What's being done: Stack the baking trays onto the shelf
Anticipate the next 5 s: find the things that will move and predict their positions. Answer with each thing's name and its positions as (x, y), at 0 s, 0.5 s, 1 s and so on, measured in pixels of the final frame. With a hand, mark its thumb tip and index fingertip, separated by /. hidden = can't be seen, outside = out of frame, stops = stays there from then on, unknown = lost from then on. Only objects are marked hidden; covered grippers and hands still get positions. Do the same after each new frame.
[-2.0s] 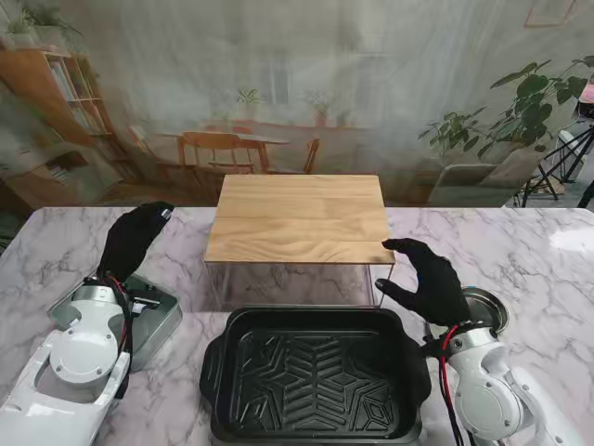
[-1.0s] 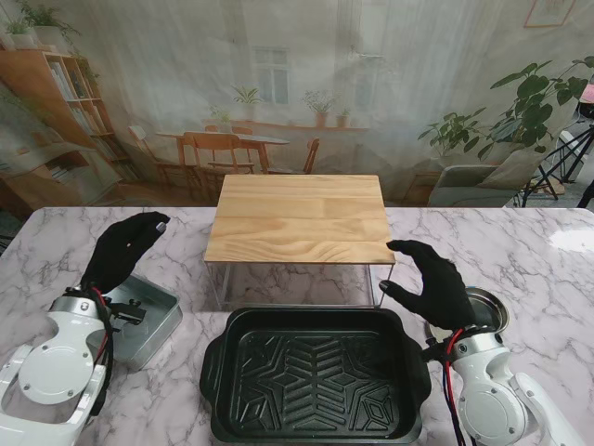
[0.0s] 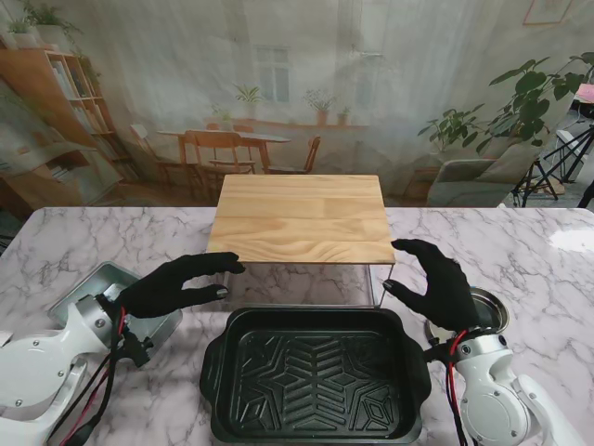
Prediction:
black baking tray: (316, 375) (316, 375) (316, 375) (316, 375) (315, 375) (308, 373) (296, 369) (287, 367) stops
left robot hand: (225, 293)/(243, 269) (254, 329)/(273, 317) (257, 351)/(269, 341) (260, 364)/(268, 353) (253, 369)/(258, 359) (240, 369)/(245, 357) (230, 364)/(237, 354) (227, 356)/(240, 345) (244, 335)/(262, 318) (245, 260)/(264, 228) (185, 219)/(189, 197)

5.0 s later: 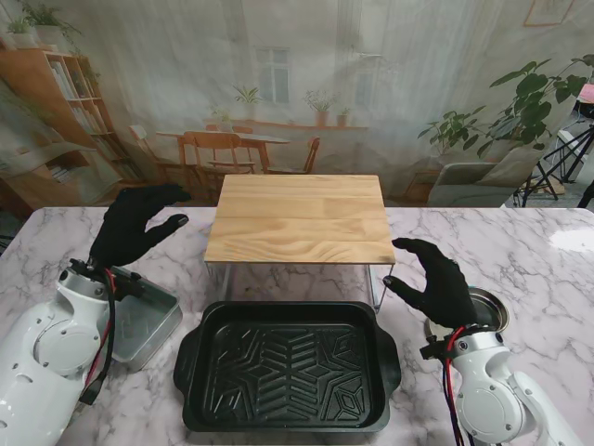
silver rectangular baking pan: (117, 315) (117, 315) (117, 315) (117, 315) (117, 315) (117, 315) (117, 315) (117, 315) (118, 312) (118, 308) (114, 302)
left robot hand: (185, 219)/(189, 197) (166, 248)/(173, 217) (147, 278)/(156, 238) (129, 307)/(140, 258) (109, 338)/(131, 284) (91, 350)/(121, 315) (95, 350)/(126, 325) (98, 350)/(129, 333) (103, 347)/(130, 336) (108, 342)/(121, 336) (103, 334)/(113, 327)

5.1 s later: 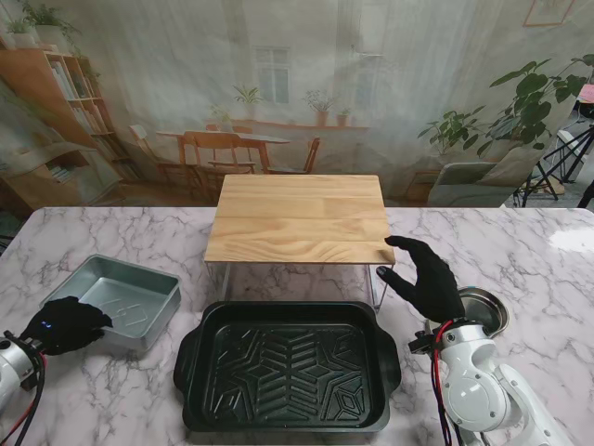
silver rectangular baking pan: (113, 301) (115, 256) (117, 210) (192, 207) (239, 219) (262, 257) (256, 287) (272, 313) (292, 351) stops
left robot hand: (102, 333)/(111, 325) (103, 293)/(112, 286) (103, 251)/(113, 244) (172, 242)/(179, 234) (217, 255)/(224, 243) (237, 291)/(244, 280) (239, 323)/(248, 314) (267, 343)/(274, 332) (291, 360)/(296, 343) (294, 364)/(299, 349) (296, 370)/(303, 356)
right robot hand: (379, 270)/(387, 240) (381, 270)/(389, 239) (383, 269)/(392, 239) (392, 268)/(400, 236) (396, 267)/(406, 236) stops

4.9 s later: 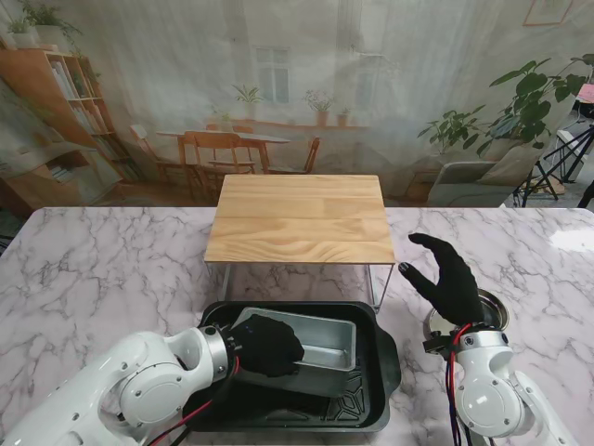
left robot hand: (297, 369)/(303, 355) (292, 374)/(303, 361) (294, 388)/(305, 375) (297, 363)/(307, 344) (281, 304)/(291, 281) (215, 238)/(226, 208) (179, 225)/(184, 203) (161, 223)/(161, 211) (175, 231)/(176, 222) stops
right robot hand: (401, 267)/(410, 237) (400, 267)/(409, 237) (400, 267)/(409, 237) (401, 266)/(410, 237) (402, 266)/(411, 237) (403, 266)/(413, 237) (402, 268)/(412, 238) (399, 271)/(410, 239) (407, 286)/(421, 249) (457, 288)/(478, 253) (486, 291)/(498, 259)

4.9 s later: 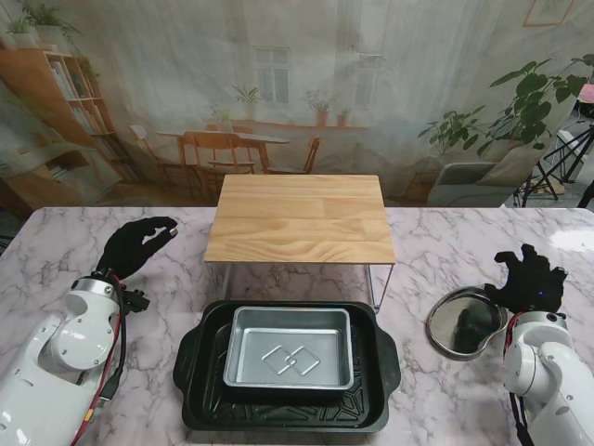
steel kidney-shaped tray: (467, 323) (467, 323) (467, 323) (466, 324) (461, 324) (457, 323) (454, 325) (457, 329) (467, 330) (481, 325) (479, 323)
right robot hand: (485, 289)/(497, 257) (488, 299)/(504, 267) (484, 306)/(502, 273) (481, 312)/(497, 283) (476, 318)/(492, 287) (471, 324)/(488, 294) (473, 324)/(486, 296) (477, 327)/(494, 299) (491, 321)/(508, 296) (515, 304)/(525, 290) (513, 297)/(520, 286)

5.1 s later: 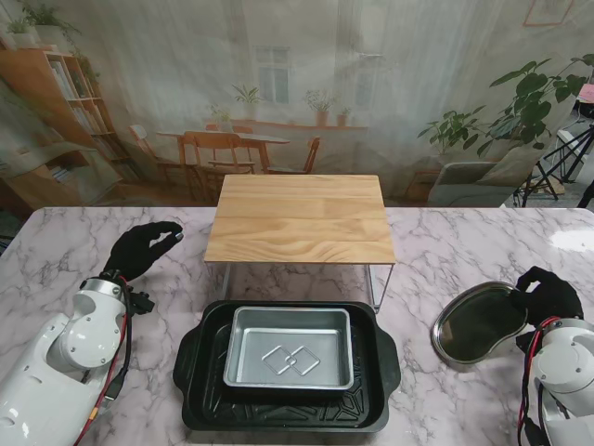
steel kidney-shaped tray: (479, 322) (477, 334) (479, 318) (458, 317) (416, 330) (380, 339) (350, 342) (329, 344) (324, 337) (298, 351) (290, 358)
right robot hand: (512, 296)/(520, 285) (507, 322)/(510, 295) (510, 313)/(516, 282) (493, 312)/(498, 279) (452, 314)/(457, 289) (416, 319)/(419, 295) (386, 321)/(390, 297) (366, 315)/(368, 298) (355, 311)/(362, 297) (347, 310)/(357, 298) (355, 309)/(363, 297)

